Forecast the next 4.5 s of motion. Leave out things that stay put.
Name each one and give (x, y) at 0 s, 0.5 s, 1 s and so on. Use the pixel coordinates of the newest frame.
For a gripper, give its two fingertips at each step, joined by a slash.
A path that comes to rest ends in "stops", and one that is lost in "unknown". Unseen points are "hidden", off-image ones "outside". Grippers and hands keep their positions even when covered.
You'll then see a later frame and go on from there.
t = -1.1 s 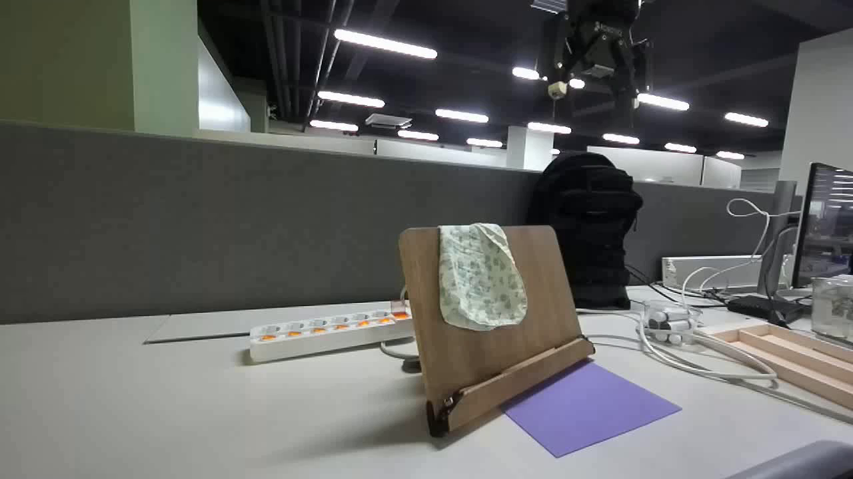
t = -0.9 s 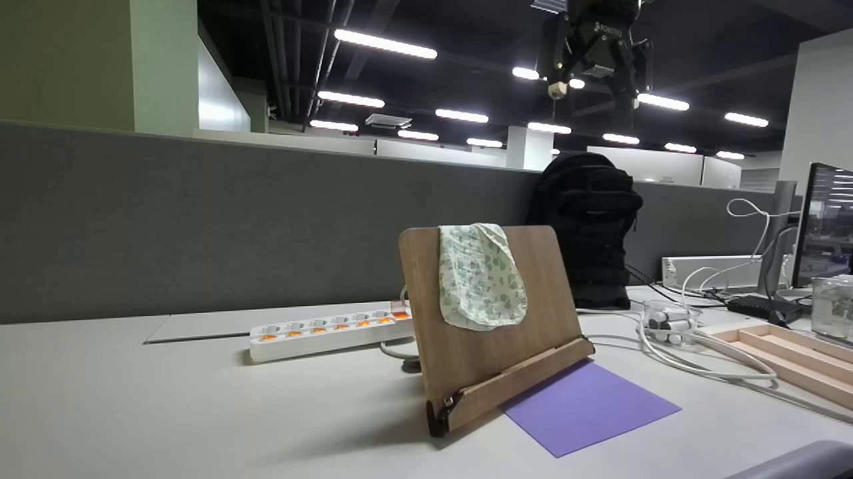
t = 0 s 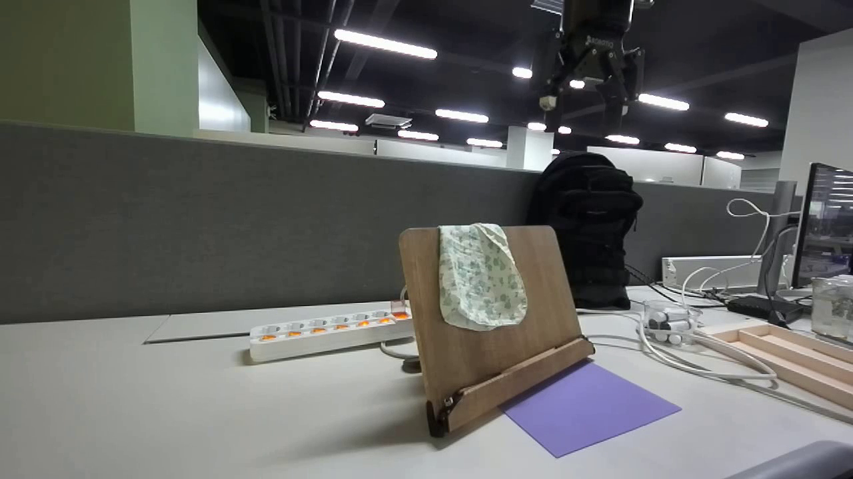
white cloth with green pattern: (480, 274) (480, 274) (480, 274) (480, 274) (479, 275) (494, 270) (545, 249) (606, 241) (648, 277) (646, 336)
black robot gripper: (548, 125)/(614, 130) (528, 186)/(582, 183) (512, 243)/(553, 237) (485, 251)/(522, 245) (482, 250)/(508, 246) (506, 242)/(519, 241) (561, 212)/(569, 212) (624, 200)/(630, 200) (654, 226)/(661, 225) (645, 235)/(662, 235)

